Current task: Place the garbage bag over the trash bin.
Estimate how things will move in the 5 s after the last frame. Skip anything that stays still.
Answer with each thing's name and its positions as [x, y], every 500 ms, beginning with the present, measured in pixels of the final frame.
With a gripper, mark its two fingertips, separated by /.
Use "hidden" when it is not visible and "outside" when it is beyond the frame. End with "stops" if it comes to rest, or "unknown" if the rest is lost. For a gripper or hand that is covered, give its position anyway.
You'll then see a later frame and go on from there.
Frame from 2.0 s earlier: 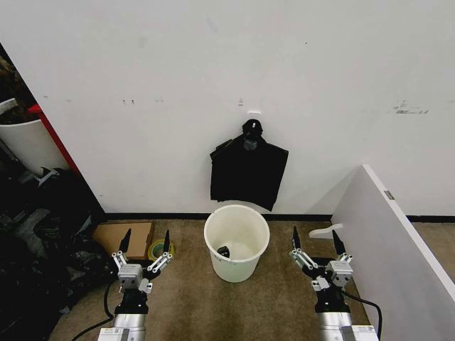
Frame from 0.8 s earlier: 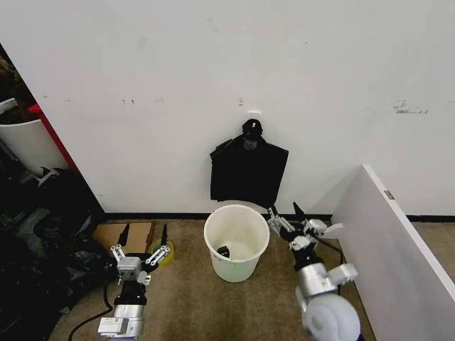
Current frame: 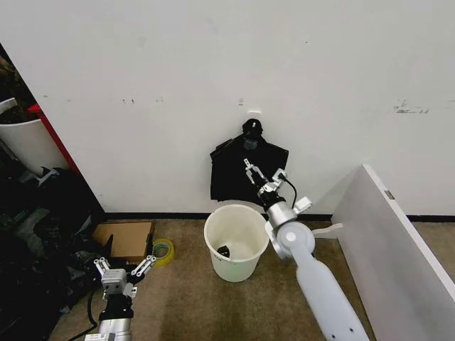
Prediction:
black garbage bag: [248, 170] [248, 170] [249, 170] [249, 170] [248, 169] [248, 170] [249, 175] [250, 181] [247, 189] [244, 196] [245, 197]
robot's left gripper: [116, 234]/[151, 233] [103, 236]/[141, 234] [101, 236]/[139, 234] [101, 237]/[139, 234] [102, 236]/[139, 234] [103, 237]/[140, 234] [111, 235]/[147, 232] [120, 234]/[155, 233] [122, 234]/[157, 233] [123, 234]/[158, 233] [126, 234]/[160, 233]
robot's right gripper: [256, 166]/[249, 156] [255, 150]/[247, 139] [258, 151]/[249, 142] [254, 144]/[245, 135] [250, 143]/[245, 138] [249, 147]/[249, 147] [243, 172]/[243, 172] [245, 192]/[244, 192] [244, 217]/[244, 217] [242, 237]/[242, 237] [238, 249]/[238, 249]

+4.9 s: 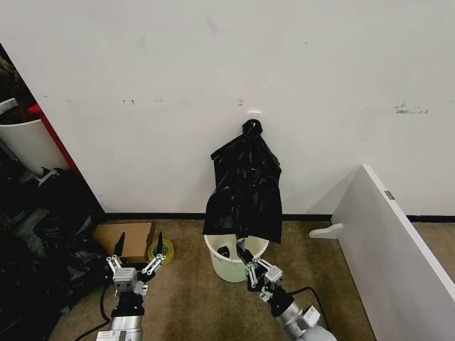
black garbage bag: [245, 197] [244, 198] [243, 190] [244, 183] [249, 176] stops
robot's left gripper: [125, 234]/[160, 233] [128, 234]/[162, 233] [129, 234]/[163, 234] [137, 228]/[171, 231] [143, 229]/[176, 232] [137, 231]/[171, 233] [136, 232]/[170, 233] [137, 231]/[170, 232] [138, 230]/[170, 231] [138, 227]/[170, 228] [153, 193]/[183, 199]
robot's right gripper: [239, 247]/[239, 247] [236, 256]/[236, 256] [233, 264]/[233, 264] [237, 246]/[237, 246] [247, 220]/[239, 225] [253, 201]/[232, 214] [253, 196]/[234, 207] [259, 198]/[248, 204] [257, 200]/[257, 200] [252, 193]/[252, 194] [245, 194]/[245, 194]

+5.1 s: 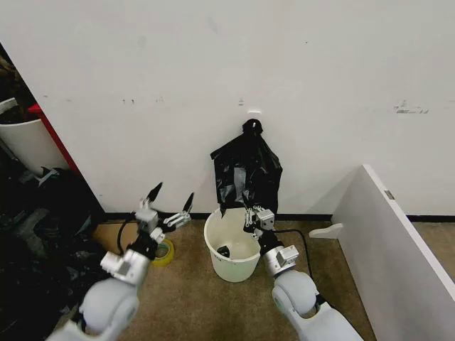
black garbage bag: [248, 178] [248, 178] [248, 178] [251, 179] [253, 180] [252, 180] [249, 178] [242, 174] [245, 177] [247, 183] [247, 188]
robot's left gripper: [163, 184]/[192, 193] [192, 173]/[214, 190] [207, 172]/[225, 190] [221, 175]/[236, 193] [229, 179]/[239, 191] [234, 181]/[240, 188] [232, 181]/[233, 181] [214, 157]/[214, 157] [217, 162]/[217, 162] [217, 182]/[217, 182] [217, 195]/[217, 195]
robot's right gripper: [245, 195]/[245, 195] [245, 190]/[245, 190] [246, 190]/[245, 190] [247, 190]/[247, 190] [246, 189]/[246, 189] [246, 188]/[246, 188] [247, 189]/[247, 189] [252, 192]/[252, 192] [258, 197]/[258, 197] [254, 209]/[254, 209] [254, 216]/[254, 216]

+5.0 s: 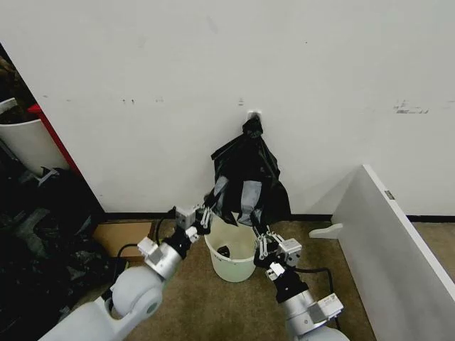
black garbage bag: [247, 188] [242, 207] [234, 198] [236, 205] [237, 212] [239, 216] [240, 219] [242, 222] [240, 225] [238, 227] [235, 233]
robot's left gripper: [217, 195]/[217, 195] [210, 196]/[210, 196] [197, 183]/[197, 183] [192, 184]/[193, 184] [218, 184]/[218, 184] [222, 187]/[222, 187] [234, 196]/[235, 196] [239, 201]/[240, 201] [235, 203]/[235, 203] [223, 214]/[224, 214] [209, 237]/[209, 237]
robot's right gripper: [254, 216]/[254, 216] [250, 219]/[249, 219] [238, 211]/[238, 211] [231, 215]/[231, 215] [248, 211]/[248, 211] [254, 210]/[254, 210] [261, 220]/[261, 220] [262, 219]/[262, 219] [261, 223]/[261, 223] [264, 233]/[264, 233] [267, 248]/[267, 248]

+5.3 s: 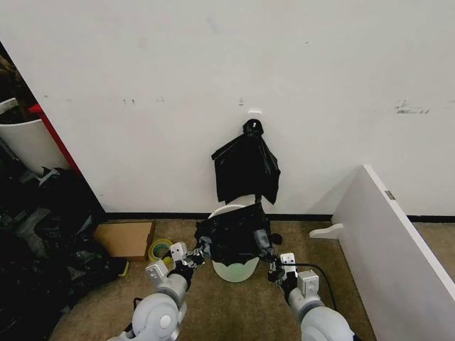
black garbage bag: [234, 236] [236, 239] [236, 241] [236, 242] [237, 242] [233, 244] stops
robot's left gripper: [203, 242]/[203, 242] [198, 248]/[198, 248] [194, 250]/[194, 250] [194, 252]/[194, 252] [193, 250]/[193, 250] [179, 250]/[188, 246] [161, 256]/[183, 248] [152, 255]/[175, 246] [162, 251]/[185, 247] [164, 244]/[186, 252] [172, 232]/[189, 249]
robot's right gripper: [269, 253]/[269, 253] [269, 259]/[269, 259] [267, 262]/[267, 262] [268, 263]/[268, 263] [269, 262]/[269, 262] [273, 264]/[262, 267] [278, 261]/[254, 269] [273, 257]/[248, 266] [273, 239]/[248, 249] [272, 220]/[248, 230] [276, 204]/[254, 213]

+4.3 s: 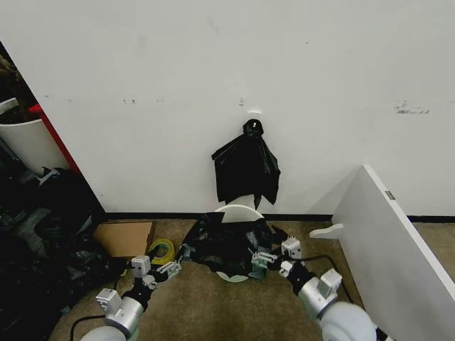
robot's left gripper: [159, 247]/[182, 247] [171, 242]/[188, 261] [179, 225]/[196, 239] [176, 226]/[193, 240] [176, 229]/[193, 243] [176, 231]/[193, 245] [177, 232]/[193, 246] [179, 235]/[195, 252] [171, 231]/[189, 246] [140, 224]/[162, 228] [126, 230]/[151, 229]
robot's right gripper: [271, 228]/[247, 240] [272, 219]/[249, 229] [283, 199]/[261, 207] [249, 217]/[234, 243] [218, 233]/[206, 259] [206, 240]/[202, 250] [201, 249]/[201, 249] [209, 230]/[209, 230] [213, 236]/[207, 246] [250, 206]/[230, 221] [277, 191]/[258, 196]

